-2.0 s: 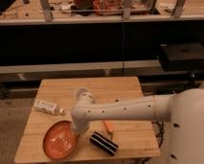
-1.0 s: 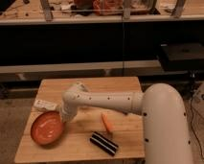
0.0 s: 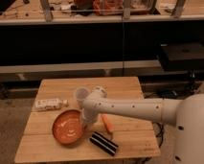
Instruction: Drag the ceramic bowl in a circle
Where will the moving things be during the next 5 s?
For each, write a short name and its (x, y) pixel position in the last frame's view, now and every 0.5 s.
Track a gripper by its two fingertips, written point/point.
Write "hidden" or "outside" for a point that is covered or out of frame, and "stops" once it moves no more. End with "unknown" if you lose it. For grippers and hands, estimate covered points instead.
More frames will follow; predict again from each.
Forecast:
orange ceramic bowl: (69, 127) (60, 139) (47, 145) (42, 136) (50, 125) (61, 122) (63, 133) (51, 143) (42, 137) (49, 122) (62, 119)
robot's right gripper: (84, 126)/(83, 126) (80, 136)/(79, 136) (62, 137)/(61, 138) (56, 128)/(55, 129) (65, 120)/(64, 120) (77, 119)/(76, 119) (79, 130)/(78, 130) (67, 136)/(65, 136) (58, 129)/(56, 129) (64, 116)/(62, 116) (78, 116)/(76, 116)

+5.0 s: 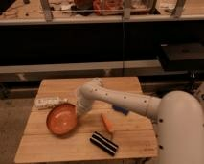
orange ceramic bowl: (62, 119) (63, 131) (55, 140) (44, 139) (37, 136) (49, 128) (61, 120) (61, 126) (52, 132) (44, 137) (44, 134)
robot's right gripper: (78, 116)/(76, 116) (81, 129)/(80, 129) (73, 137)/(72, 137) (62, 135)/(61, 136) (49, 124)/(48, 125) (57, 118)/(55, 119) (76, 117)/(75, 117) (78, 128)/(76, 128) (71, 138)/(70, 139) (56, 138)/(54, 138) (58, 124)/(56, 124)

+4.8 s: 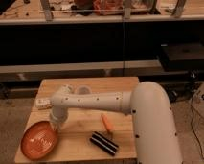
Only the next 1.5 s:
orange ceramic bowl: (40, 140) (50, 124) (66, 122) (61, 138)
robot's right gripper: (54, 130)/(53, 130) (66, 120)/(65, 120) (81, 121)/(80, 121) (77, 132)/(76, 132)

